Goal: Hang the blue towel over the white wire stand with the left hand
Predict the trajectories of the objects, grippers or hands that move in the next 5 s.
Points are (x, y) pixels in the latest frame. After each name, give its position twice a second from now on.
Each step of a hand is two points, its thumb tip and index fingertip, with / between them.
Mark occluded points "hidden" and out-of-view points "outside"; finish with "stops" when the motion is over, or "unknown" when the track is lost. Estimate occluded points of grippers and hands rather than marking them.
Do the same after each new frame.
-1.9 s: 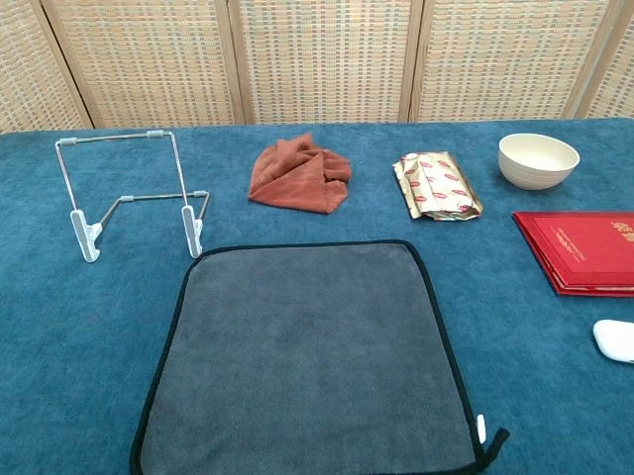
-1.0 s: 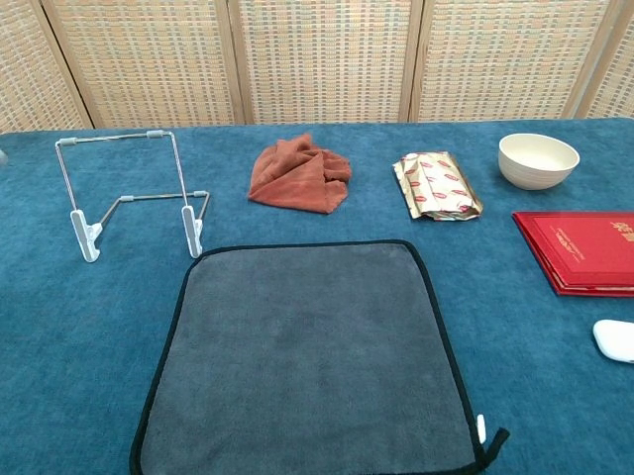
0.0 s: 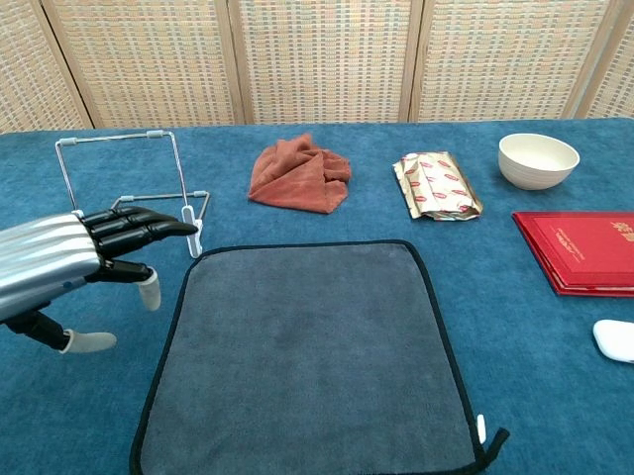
blue and grey towel: (308, 364) (308, 364) (308, 364) (308, 364) (309, 364) (310, 364) (313, 364) (328, 366) (350, 368) (366, 364) (375, 361)
left robot hand: (115, 340)/(154, 308) (142, 342)/(177, 312) (157, 341)/(190, 314) (172, 339)/(205, 312) (184, 335)/(199, 322) (190, 331)/(196, 326) (199, 319)/(203, 317) (246, 305)/(251, 305) (312, 300)/(318, 301) (364, 305)/(369, 305) (388, 305)/(393, 305)

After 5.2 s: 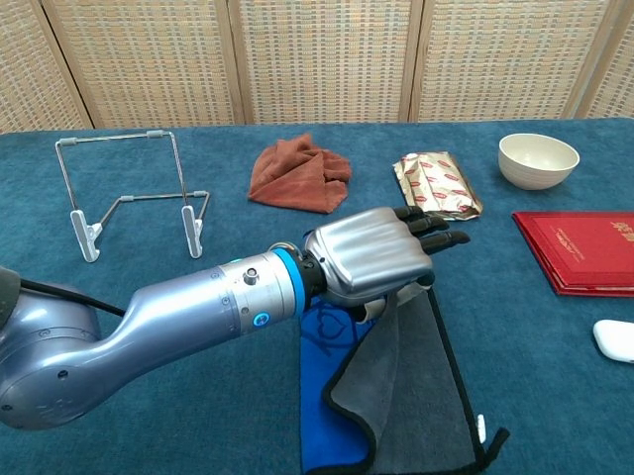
left robot hand: (392, 303)/(397, 303) (394, 288)/(459, 250) (349, 250)/(418, 192) (315, 225)/(361, 166) (324, 234)/(355, 184) (310, 237)/(324, 205) (308, 242)/(320, 214) (314, 242)/(324, 218) (315, 252)/(323, 231) (315, 259)/(322, 238) (315, 261)/(319, 242)

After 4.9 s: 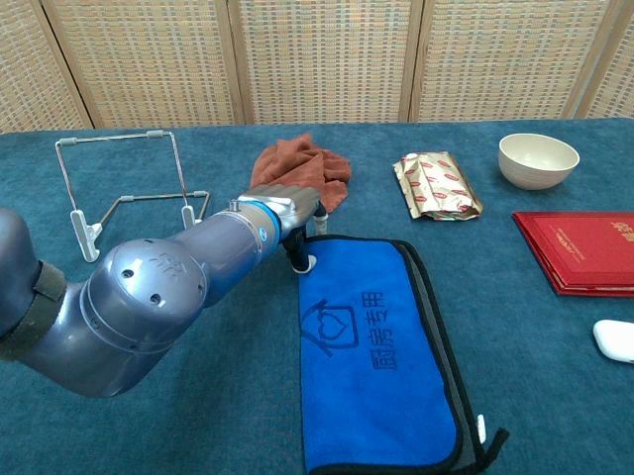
blue and grey towel: (378, 360) (378, 358) (378, 358) (377, 351) (340, 238) (266, 133) (181, 93) (131, 94) (100, 94) (99, 128) (102, 159)
left robot hand: (315, 259)/(320, 240) (314, 266)/(313, 250) (314, 264)/(312, 249) (320, 239)/(318, 227) (289, 133)/(288, 117) (254, 63)/(252, 46) outside outside outside outside outside

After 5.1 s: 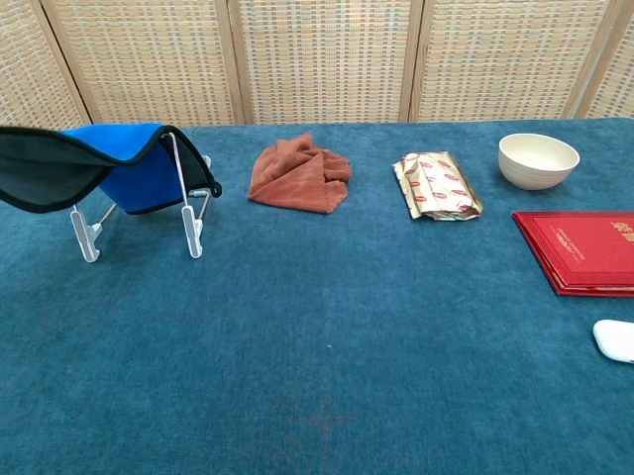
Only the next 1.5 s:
blue and grey towel: (103, 165) (107, 180) (117, 186) (117, 186)
left robot hand: outside (0, 163)/(22, 120) (0, 134)/(41, 76) outside

